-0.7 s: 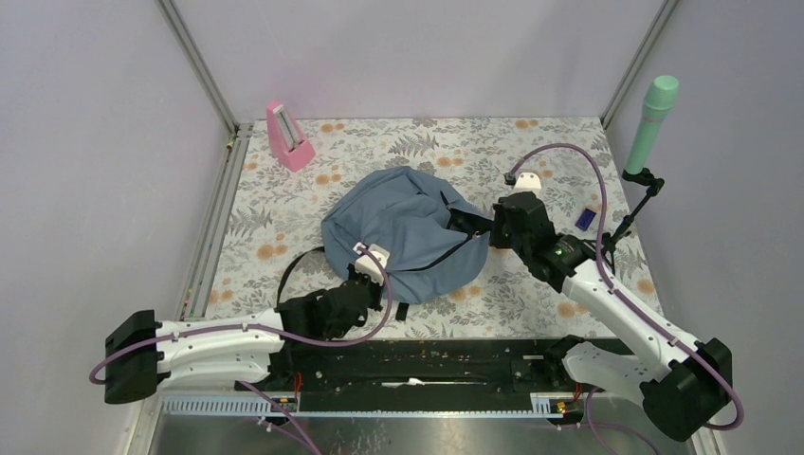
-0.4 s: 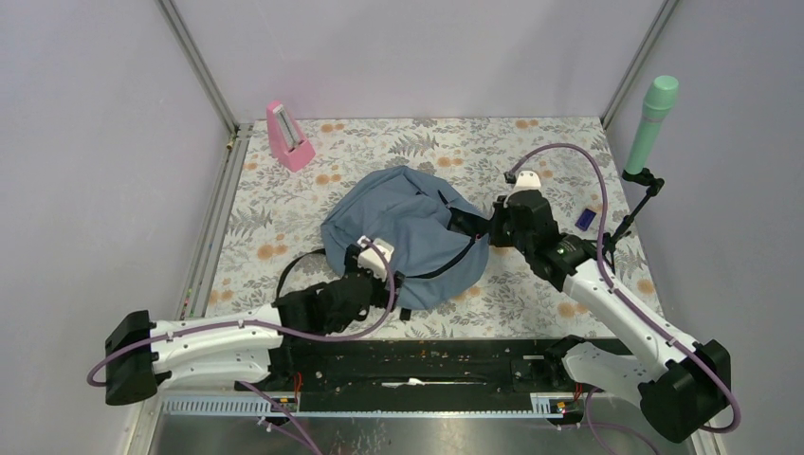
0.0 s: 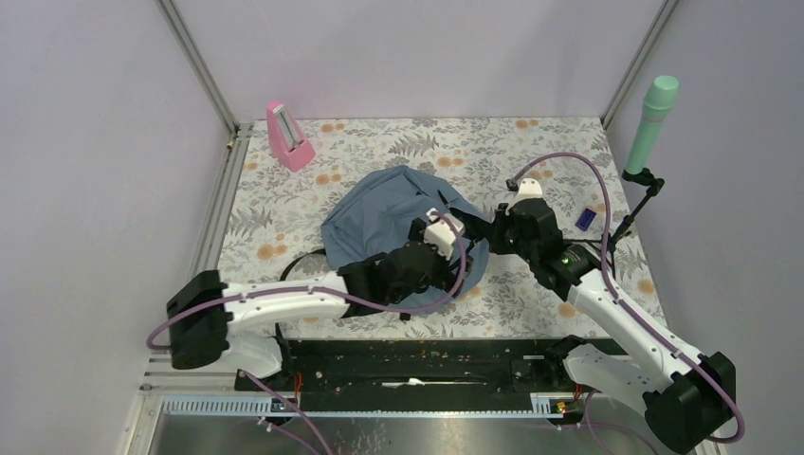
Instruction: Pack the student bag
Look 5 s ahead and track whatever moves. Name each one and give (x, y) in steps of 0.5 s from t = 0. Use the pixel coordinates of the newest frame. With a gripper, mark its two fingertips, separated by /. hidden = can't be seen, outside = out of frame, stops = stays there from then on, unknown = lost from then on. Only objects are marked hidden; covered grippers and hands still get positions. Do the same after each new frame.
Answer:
robot's left gripper: (438, 243)/(469, 267) (452, 258)/(464, 268) (449, 270)/(449, 270) (431, 281)/(431, 281) (419, 287)/(420, 287) (398, 283)/(422, 301) (440, 256)/(466, 276) (442, 266)/(442, 266) (424, 279)/(425, 279) stops
robot's right gripper: (487, 232)/(487, 232) (487, 232)/(487, 232) (489, 238)/(489, 238) (483, 230)/(483, 230) (473, 223)/(473, 223) (472, 218)/(472, 218) (472, 223)/(472, 223) (476, 227)/(476, 227) (468, 222)/(468, 222) (462, 215)/(462, 215) (454, 215)/(454, 215)

